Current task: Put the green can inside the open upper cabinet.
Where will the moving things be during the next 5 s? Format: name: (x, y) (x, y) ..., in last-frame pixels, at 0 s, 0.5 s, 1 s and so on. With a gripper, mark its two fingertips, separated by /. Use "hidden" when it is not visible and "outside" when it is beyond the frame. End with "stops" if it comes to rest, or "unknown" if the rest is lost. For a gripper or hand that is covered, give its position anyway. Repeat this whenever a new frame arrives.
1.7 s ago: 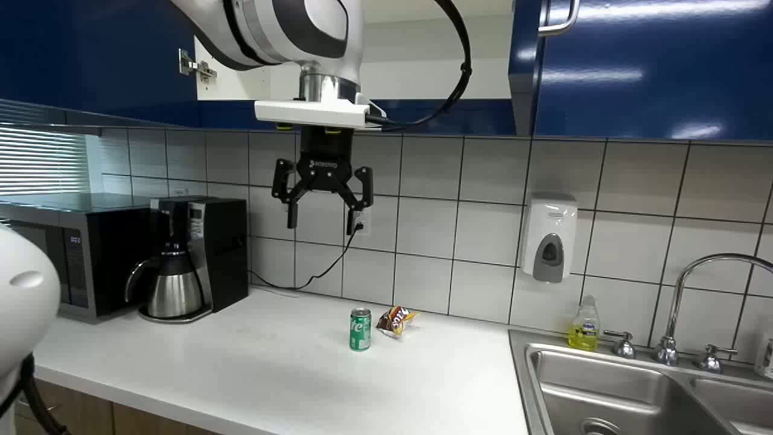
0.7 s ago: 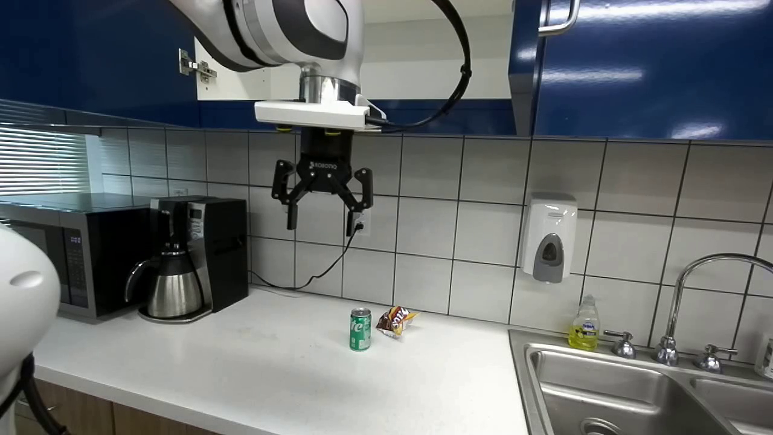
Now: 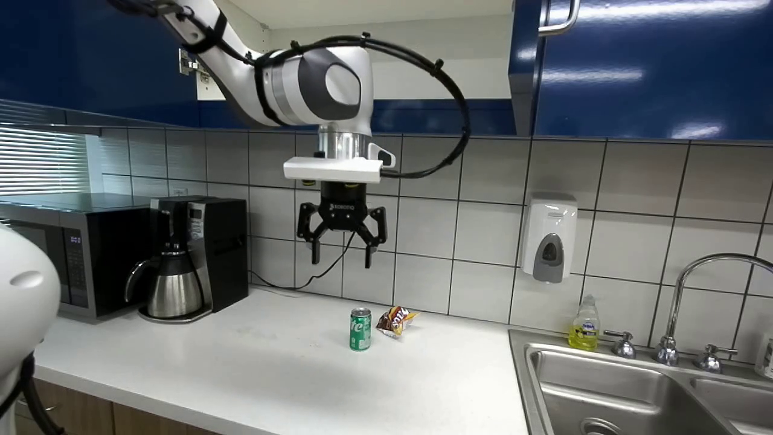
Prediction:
gripper: (367, 266)/(319, 264) (376, 304)/(332, 303) (373, 331)/(333, 332) (373, 344)/(336, 345) (377, 344)/(343, 344) (377, 337)/(346, 338) (376, 333)/(345, 334) (376, 329)/(346, 330) (375, 325)/(346, 326) (371, 325)/(351, 325) (375, 327)/(355, 327)

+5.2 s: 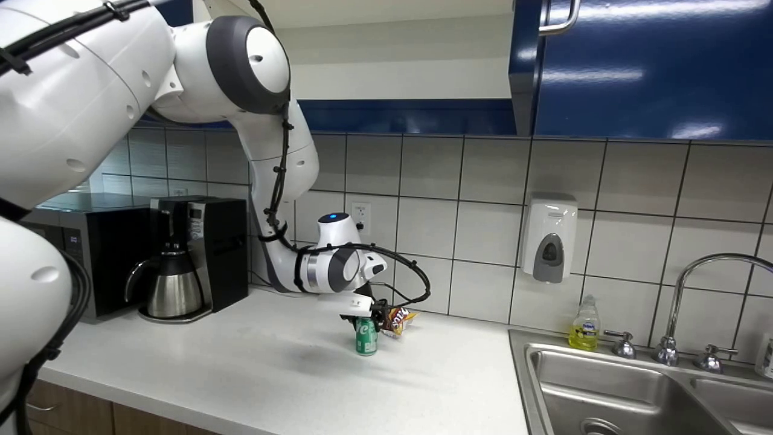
green soda can: (366, 335) (363, 323) (355, 308) (348, 287) (342, 254) (331, 210) (327, 167) (326, 129) (325, 102) (324, 83) (326, 74)
gripper: (378, 329)/(358, 329) (375, 320)/(355, 320) (368, 305)/(347, 305) (362, 286)/(339, 287) (357, 251)/(333, 252) (347, 206)/(322, 208) (344, 163)/(319, 167) (343, 127)/(318, 131) (342, 97)/(317, 100) (341, 80)/(317, 83) (342, 71)/(318, 74)

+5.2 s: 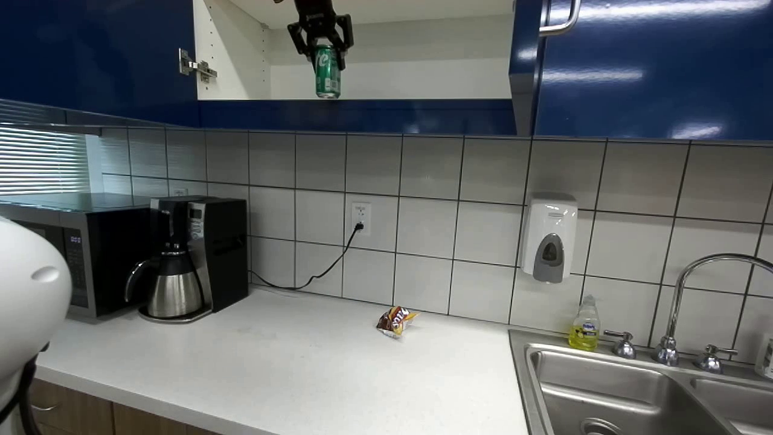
green soda can: (327, 71) (330, 59) (336, 64) (340, 76) stops
gripper: (343, 70)/(320, 73) (346, 57)/(324, 60) (351, 62)/(329, 65) (355, 77)/(334, 80) (359, 76)/(333, 79) (363, 71)/(333, 75) (362, 62)/(330, 66) (358, 64)/(324, 67) (352, 69)/(314, 72) (334, 100)/(292, 102) (321, 152)/(277, 152)

